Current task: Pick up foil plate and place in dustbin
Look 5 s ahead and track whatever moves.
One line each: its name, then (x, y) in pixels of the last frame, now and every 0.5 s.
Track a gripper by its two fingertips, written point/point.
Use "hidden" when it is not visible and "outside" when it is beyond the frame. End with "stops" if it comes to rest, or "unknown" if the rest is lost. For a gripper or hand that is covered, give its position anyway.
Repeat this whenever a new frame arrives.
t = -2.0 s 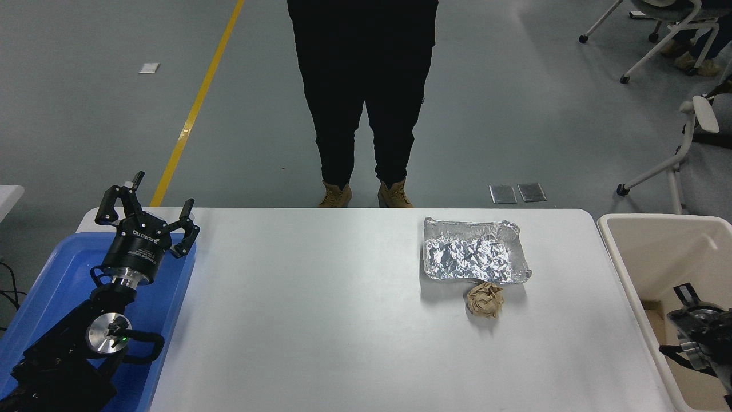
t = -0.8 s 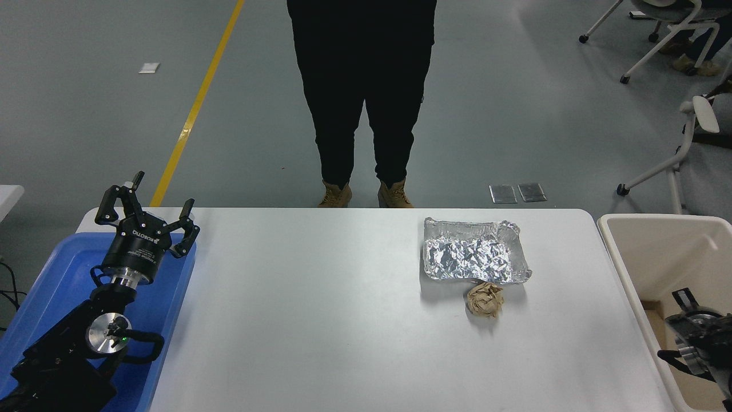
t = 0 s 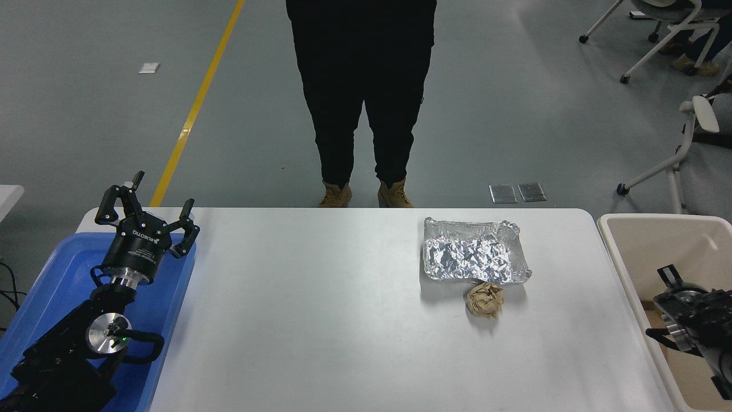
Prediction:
robot's right gripper: (684, 293)/(684, 293) (629, 220)/(660, 256) (567, 181)/(603, 211) (550, 187)/(599, 210) (533, 186)/(593, 206) (525, 185)/(589, 202) (518, 196)/(574, 215) (518, 222)/(563, 240) (510, 231)/(551, 248) (514, 239)/(550, 254) (526, 260)/(537, 265)

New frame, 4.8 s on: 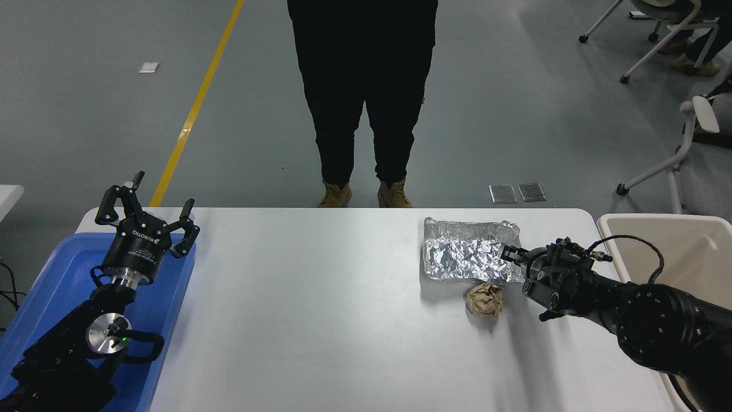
foil tray: (475, 252) (486, 237) (475, 224) (494, 173) (510, 117) (532, 90) (580, 101) (636, 150) (684, 218) (702, 271) (692, 312)
robot's right gripper: (522, 253)/(540, 261) (528, 262)/(528, 262) (522, 239)/(522, 239) (549, 186)/(549, 186) (573, 124)/(573, 124) (584, 102)/(584, 102) (642, 122)/(642, 122) (691, 180)/(691, 180) outside outside outside

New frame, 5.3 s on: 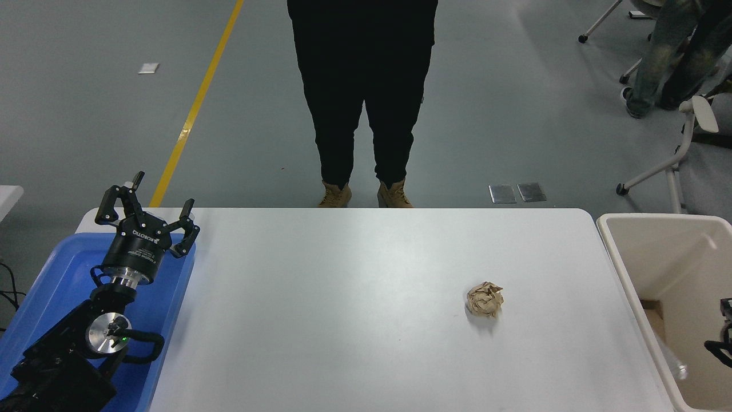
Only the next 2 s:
robot's right gripper: outside (661, 221)/(686, 262) (521, 172)/(556, 201) (476, 185)/(520, 206) (484, 206)/(535, 227)

